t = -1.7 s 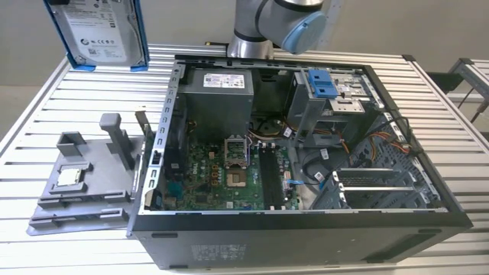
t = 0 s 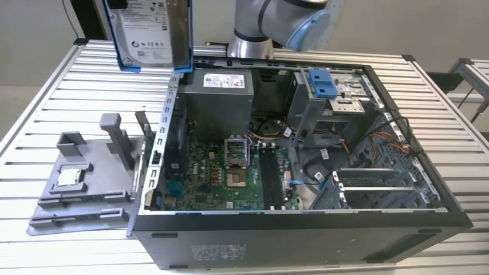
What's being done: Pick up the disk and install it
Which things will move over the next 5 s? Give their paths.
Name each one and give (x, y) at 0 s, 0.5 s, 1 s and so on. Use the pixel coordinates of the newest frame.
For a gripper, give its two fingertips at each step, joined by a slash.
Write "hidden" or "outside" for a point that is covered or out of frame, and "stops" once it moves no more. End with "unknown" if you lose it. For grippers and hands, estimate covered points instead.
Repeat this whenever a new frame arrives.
hard disk in blue caddy: (151, 21) (162, 22) (173, 22) (184, 23) (187, 23) (193, 24) (200, 25) (207, 25) (214, 26) (221, 26) (222, 26)
gripper: (124, 8)/(124, 8) (142, 9)/(142, 9) (159, 10)/(159, 10) (160, 10)/(160, 10) (164, 11)/(164, 11) (171, 11)/(171, 11) (177, 12)/(177, 12) (184, 13)/(184, 13) (191, 13)/(191, 13) (198, 14)/(198, 14) (199, 14)/(199, 14)

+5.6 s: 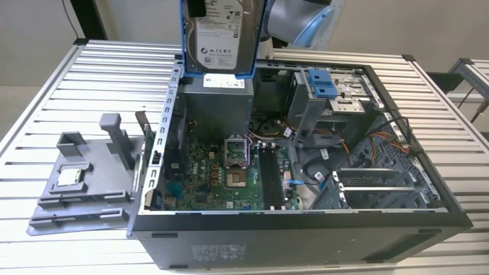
hard disk in blue caddy: (223, 27) (226, 28) (229, 29) (231, 30) (232, 31) (232, 31) (234, 31) (237, 32) (241, 33) stops
gripper: (200, 14)/(200, 14) (203, 16)/(203, 16) (206, 18)/(206, 18) (209, 18)/(209, 18) (209, 18)/(209, 18) (209, 18)/(209, 18) (210, 19)/(210, 19) (216, 20)/(216, 20) stops

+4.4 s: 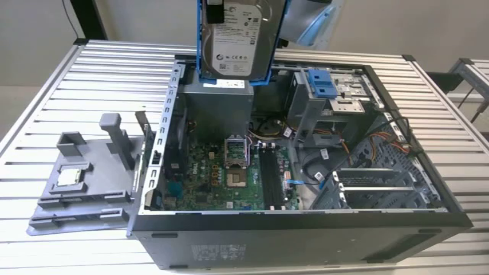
hard disk in blue caddy: (241, 33) (242, 33) (245, 35) (253, 38) (263, 42) (275, 45) (287, 48) (299, 51) (311, 54) (321, 57) (326, 60)
gripper: (217, 20)/(217, 20) (217, 20)/(217, 20) (222, 22)/(222, 22) (230, 26)/(230, 26) (240, 30)/(240, 30) (255, 33)/(255, 33) (271, 36)/(271, 36) (286, 39)/(286, 39) (293, 41)/(293, 41) (300, 45)/(300, 45) (306, 48)/(306, 48)

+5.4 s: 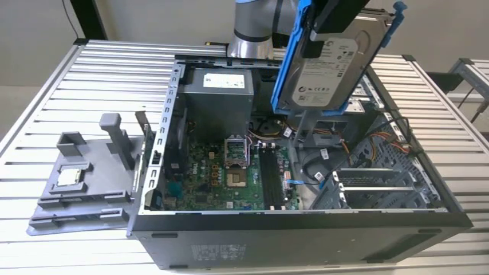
hard disk in blue caddy: (331, 63) (331, 64) (332, 65) (335, 68) (339, 72) (345, 77) (350, 83) (357, 87) (365, 92) (371, 98) (378, 104)
gripper: (308, 51)/(308, 51) (309, 52)/(309, 52) (309, 52)/(309, 52) (311, 54)/(311, 54) (317, 60)/(317, 60) (322, 66)/(322, 66) (327, 72)/(327, 72) (336, 76)/(336, 76) (347, 80)/(347, 80) (355, 86)/(355, 86) (359, 94)/(359, 94)

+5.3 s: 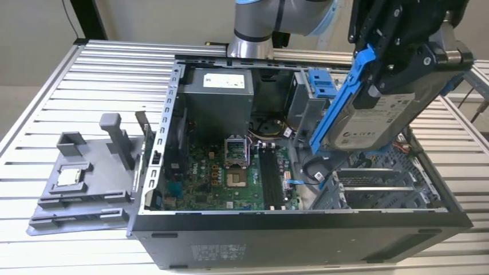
hard disk in blue caddy: (381, 108) (387, 114) (394, 118) (400, 121) (406, 123) (412, 125) (419, 128) (422, 133) (424, 136) stops
gripper: (361, 98)/(361, 98) (366, 104)/(366, 104) (372, 107)/(372, 107) (379, 110)/(379, 110) (384, 112)/(384, 112) (392, 113)/(392, 113) (397, 117)/(397, 117) (400, 121)/(400, 121) (401, 125)/(401, 125) stops

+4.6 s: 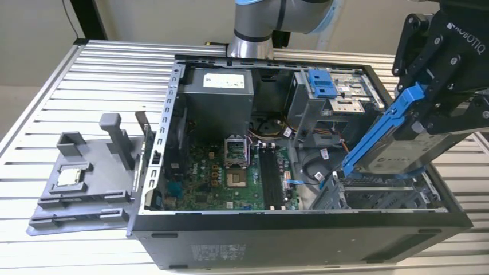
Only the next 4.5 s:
hard disk in blue caddy: (424, 138) (423, 139) (422, 140) (420, 142) (418, 144) (416, 147) (413, 149) (410, 153) (407, 155) (405, 158)
gripper: (401, 125)/(401, 125) (401, 126)/(401, 126) (401, 126)/(401, 126) (398, 129)/(398, 129) (397, 132)/(397, 132) (394, 135)/(394, 135) (392, 138)/(392, 138) (390, 141)/(390, 141) (387, 145)/(387, 145) (385, 147)/(385, 147)

